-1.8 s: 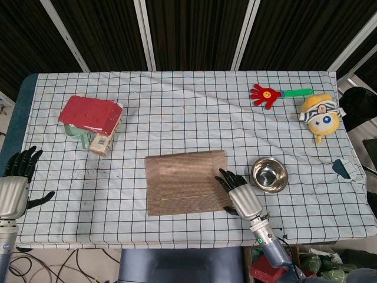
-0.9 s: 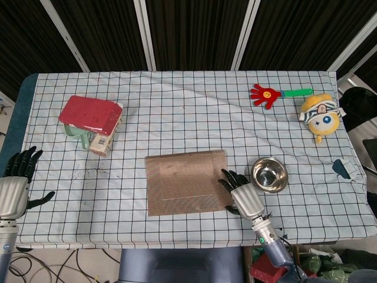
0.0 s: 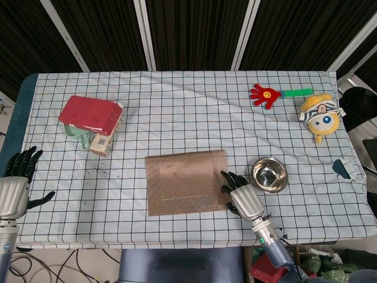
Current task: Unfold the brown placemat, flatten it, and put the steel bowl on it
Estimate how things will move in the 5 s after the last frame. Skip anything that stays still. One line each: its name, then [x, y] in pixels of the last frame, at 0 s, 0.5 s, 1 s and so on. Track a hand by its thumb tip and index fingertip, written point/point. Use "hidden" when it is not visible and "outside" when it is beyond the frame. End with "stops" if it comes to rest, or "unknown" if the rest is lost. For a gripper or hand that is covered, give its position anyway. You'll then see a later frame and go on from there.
brown placemat: [187, 183] [188, 183] [188, 184] [188, 184] [190, 183] [192, 178] [191, 167] [189, 159] stops
right robot hand: [227, 203]/[222, 192] [226, 201]/[224, 195] [225, 200]/[224, 198] [224, 193]/[223, 191] [223, 170]/[223, 166] [218, 140]/[218, 136] [215, 119]/[216, 114] [219, 116]/[221, 99] [225, 134]/[229, 97] [254, 162]/[256, 122] [279, 185]/[287, 145]

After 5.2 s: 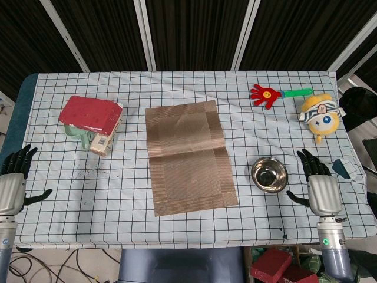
left robot hand: [51, 189]/[37, 148] [51, 189]/[37, 148] [65, 188]/[60, 146] [97, 188]/[108, 150] [122, 191]/[141, 157] [128, 192]/[148, 160] [139, 200]/[162, 172] [148, 207]/[172, 180] [152, 211]/[177, 184] [155, 212]/[178, 187] [159, 210]/[181, 187]
right robot hand: [287, 192]/[297, 152] [286, 198]/[292, 159] [295, 194]/[302, 155] [297, 192]/[307, 153] [299, 191]/[310, 152] [299, 190]/[311, 152] [300, 190]/[312, 150] [300, 189]/[313, 150] [302, 189]/[315, 150] stops

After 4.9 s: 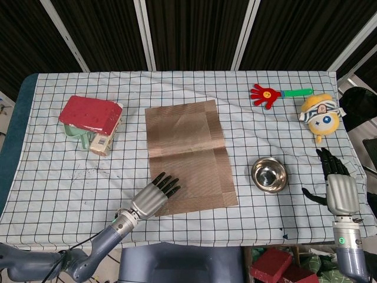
left robot hand: [158, 211]/[180, 187] [163, 207]/[185, 185] [161, 205]/[183, 184] [161, 205]/[183, 183] [164, 205]/[183, 185] [168, 204]/[186, 185] [165, 206]/[179, 192] [160, 207]/[172, 194] [163, 207]/[171, 197] [166, 208]/[173, 199] [172, 217]/[180, 208]

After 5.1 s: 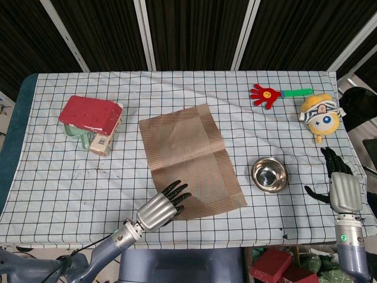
brown placemat: [191, 166] [191, 175] [183, 179] [170, 176] [154, 176] [142, 177] [139, 178] stops
left robot hand: [173, 219]/[181, 210] [176, 228]/[183, 220] [158, 227]/[166, 219] [120, 205]/[124, 198] [96, 192]/[98, 187] [81, 189]/[84, 184] [78, 196]/[85, 168] [63, 192]/[59, 156] [57, 188]/[45, 150] [56, 185]/[41, 146] [55, 182]/[39, 143]
right robot hand: [305, 186]/[321, 148] [306, 186]/[322, 148] [305, 186]/[322, 148] [305, 187]/[320, 149] [303, 188]/[318, 150] [303, 188]/[317, 150] [302, 189]/[315, 151] [298, 187]/[310, 148] [281, 175]/[283, 134] [253, 158]/[237, 123] [230, 157]/[211, 125]

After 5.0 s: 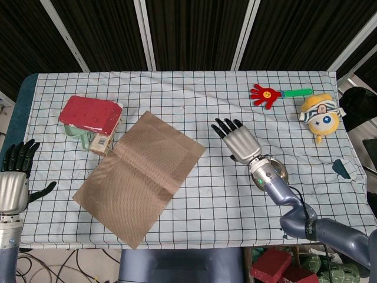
right robot hand: [230, 157]/[211, 125] [217, 165]/[196, 136] [211, 170]/[187, 147] [205, 171]/[179, 148] [201, 169]/[176, 147] [199, 168]/[175, 145] [198, 168]/[176, 143] [196, 168]/[174, 142] [193, 167]/[174, 144] [190, 164]/[177, 148] [191, 164]/[188, 160]

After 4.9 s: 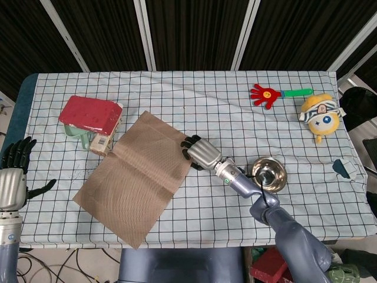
brown placemat: [138, 178] [138, 178] [139, 178] [146, 177] [160, 176] [167, 177] [171, 179] [173, 181] [172, 182] [168, 183] [164, 182]
left robot hand: [56, 180]/[37, 140] [56, 180]/[37, 140] [56, 180]/[37, 140] [58, 181]/[39, 141] [59, 182]/[42, 142] [61, 183]/[44, 143] [63, 184]/[46, 144] stops
right robot hand: [191, 164]/[188, 159] [190, 164]/[190, 162] [191, 164]/[191, 162] [198, 163]/[198, 161] [212, 163]/[211, 161] [219, 167]/[219, 164] [224, 173]/[224, 171] [227, 181]/[227, 178] [225, 189]/[225, 187] [220, 197]/[220, 194] [212, 201]/[212, 199]

